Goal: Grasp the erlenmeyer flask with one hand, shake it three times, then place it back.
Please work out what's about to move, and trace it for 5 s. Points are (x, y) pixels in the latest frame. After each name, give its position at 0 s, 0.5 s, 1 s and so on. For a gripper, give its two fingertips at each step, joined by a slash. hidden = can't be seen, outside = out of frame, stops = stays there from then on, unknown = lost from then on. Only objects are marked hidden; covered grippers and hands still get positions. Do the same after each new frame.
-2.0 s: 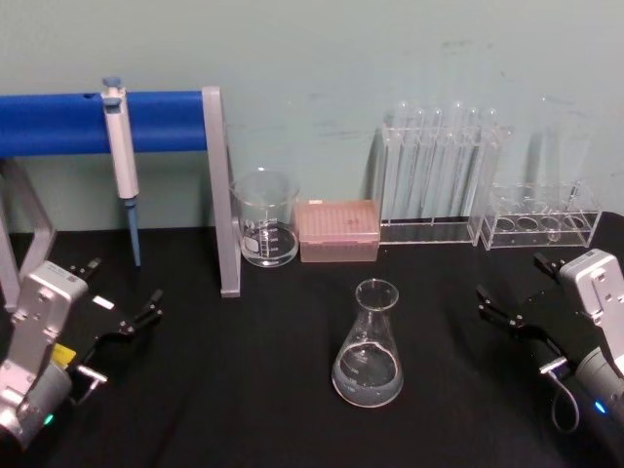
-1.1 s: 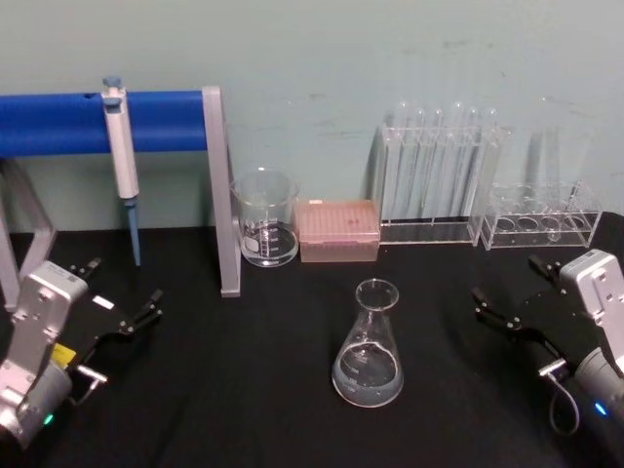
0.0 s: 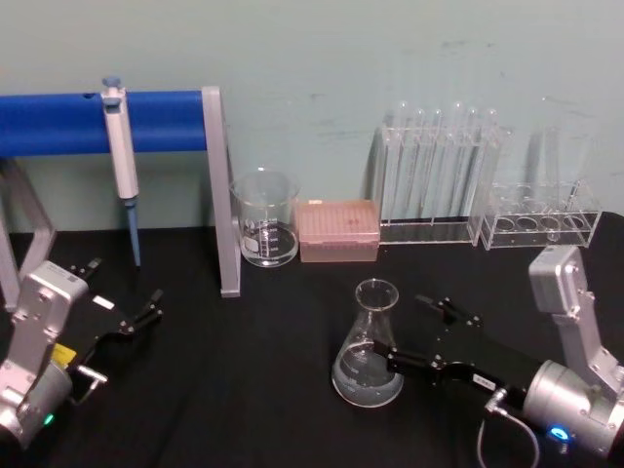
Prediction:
glass erlenmeyer flask: (369, 348) (369, 348) (369, 348) (369, 348) (370, 347) (373, 332) (379, 299) (381, 293) (362, 305) (337, 319) (349, 313)
robot's right gripper: (379, 340)/(420, 301) (350, 327)/(391, 288) (341, 325)/(381, 287) (344, 321)/(379, 289) (353, 313)/(371, 296) (356, 301)/(375, 284) (364, 258)/(385, 243) (366, 254)/(388, 239) (337, 271)/(358, 254) (293, 305)/(312, 284) (329, 275)/(349, 257)

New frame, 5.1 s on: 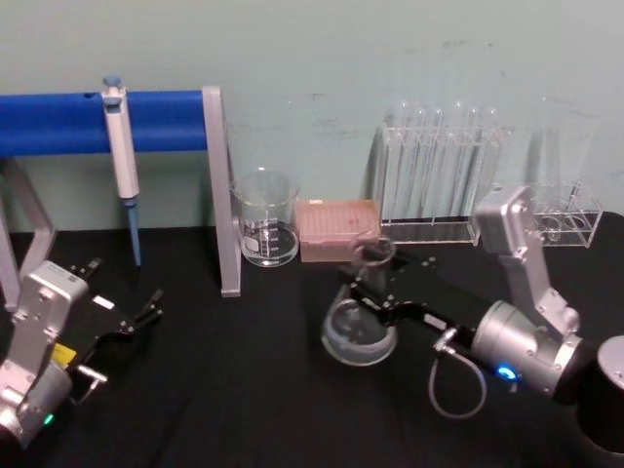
glass erlenmeyer flask: (363, 305) (406, 288) (412, 282) (347, 304) (334, 309) (387, 285) (425, 276) (436, 272) (400, 280) (357, 291) (329, 302)
robot's right gripper: (342, 269)/(362, 252) (406, 248)/(428, 233) (398, 245)/(420, 230) (324, 270)/(344, 252) (309, 278)/(327, 258) (377, 244)/(398, 228) (424, 235)/(447, 220) (426, 234)/(449, 220) (386, 243)/(408, 227) (338, 257)/(358, 239) (309, 268)/(329, 248)

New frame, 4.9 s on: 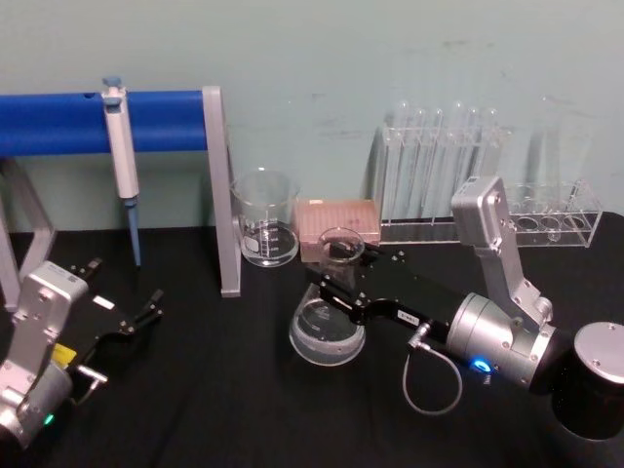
glass erlenmeyer flask: (331, 301) (323, 307) (321, 305) (325, 303) (334, 299) (351, 289) (368, 280) (385, 271) (385, 273) (382, 279) (379, 285)
robot's right gripper: (313, 267)/(332, 247) (304, 272)/(323, 252) (301, 271)/(320, 251) (305, 268)/(324, 248) (316, 265)/(335, 245) (337, 253)/(357, 235) (359, 245)/(380, 228) (372, 234)/(393, 218) (373, 230)/(394, 214) (366, 239)/(388, 223) (362, 250)/(383, 234)

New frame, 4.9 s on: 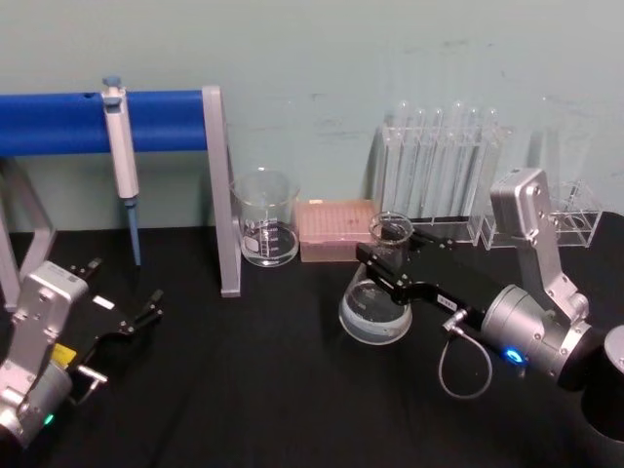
glass erlenmeyer flask: (379, 283) (376, 295) (374, 303) (370, 312) (365, 321) (365, 329) (365, 336) stops
robot's right gripper: (363, 247)/(384, 231) (360, 259)/(381, 243) (358, 267)/(379, 251) (352, 277)/(372, 261) (348, 286)/(368, 270) (347, 293)/(367, 277) (348, 301)/(368, 286) (347, 300)/(367, 284) (348, 300)/(367, 284) (348, 299)/(367, 284) (338, 307)/(376, 277)

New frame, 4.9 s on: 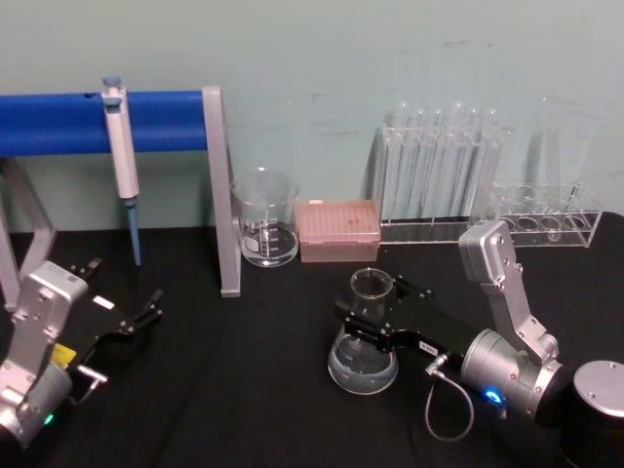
robot's right gripper: (340, 305)/(374, 278) (336, 310)/(380, 275) (348, 313)/(391, 277) (362, 316)/(404, 277) (393, 247)/(445, 218) (414, 250)/(468, 228) (415, 274)/(468, 252) (416, 289)/(468, 267) stops

